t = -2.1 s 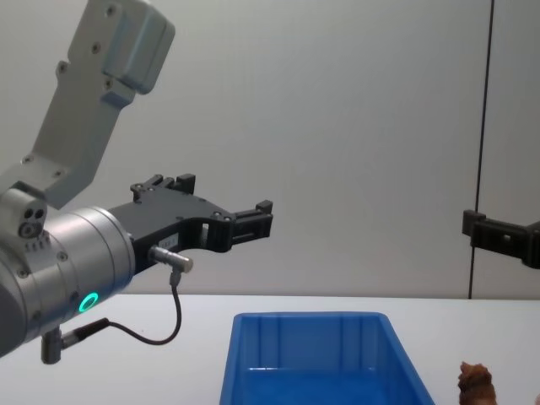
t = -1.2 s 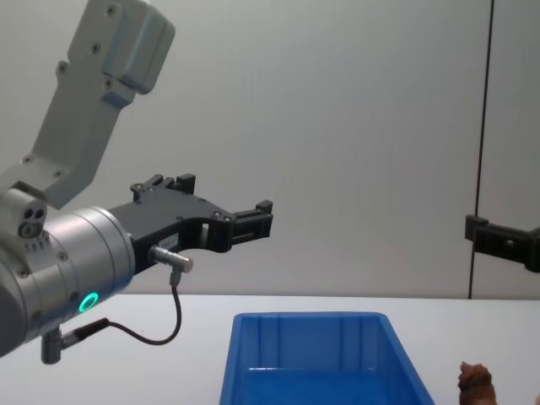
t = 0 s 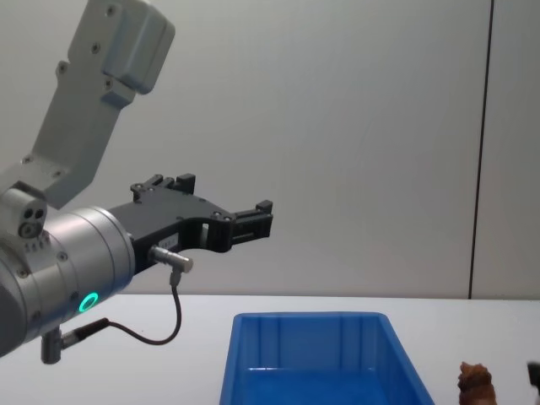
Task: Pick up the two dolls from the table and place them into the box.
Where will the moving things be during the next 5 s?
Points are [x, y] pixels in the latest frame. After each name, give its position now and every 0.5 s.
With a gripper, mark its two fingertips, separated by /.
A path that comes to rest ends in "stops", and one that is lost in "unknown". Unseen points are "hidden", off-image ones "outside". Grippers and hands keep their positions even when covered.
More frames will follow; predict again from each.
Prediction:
pink toy pig: [538, 400] [538, 400] [538, 400] [537, 387] [532, 351] [495, 279] [400, 274] [340, 402] [331, 402] stops
right gripper: [533, 373]/[538, 351] outside outside outside [537, 381]/[538, 372] [488, 302]/[518, 292] [395, 300]/[425, 288] [329, 329]/[375, 310] [330, 326]/[398, 299] [385, 323]/[455, 301] [415, 350]/[483, 331]

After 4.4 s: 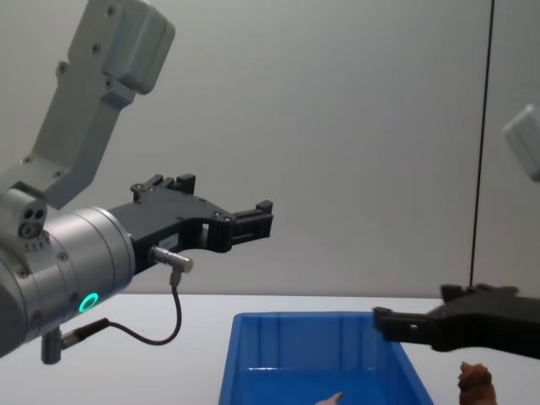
pink toy pig: [331, 402] [331, 402] [331, 402] [331, 402] [331, 402] [331, 402] [331, 402] [331, 402] [348, 397] [352, 396] [352, 396]
brown toy lion: [477, 389] [477, 389] [477, 389] [476, 389] [472, 389] [474, 357] [419, 292] [339, 352] [293, 378] [286, 382] [286, 382]
right gripper: [380, 318]/[449, 294] [409, 345]/[477, 325] [438, 371]/[505, 355] [435, 386]/[491, 372] [445, 388]/[477, 379] [440, 339]/[472, 327] [385, 267]/[417, 256] [310, 274]/[351, 257] [287, 275]/[351, 250] [329, 268]/[397, 242] [385, 260]/[451, 235]

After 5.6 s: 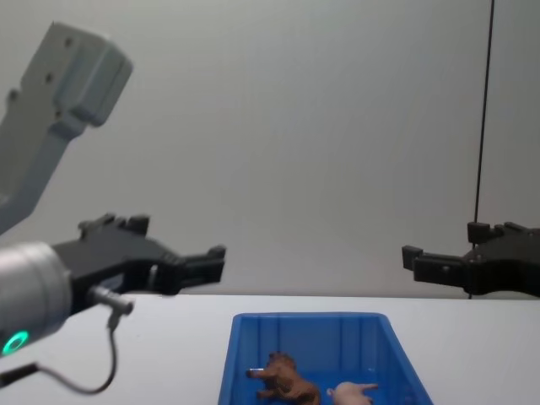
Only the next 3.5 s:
round blue toy: hidden hidden hidden hidden hidden hidden [169, 352] [236, 310]
left gripper: [141, 223]/[218, 254] [98, 305]/[175, 336] [92, 366]/[166, 393] outside outside outside [159, 338]/[179, 352] [225, 291]/[252, 307]

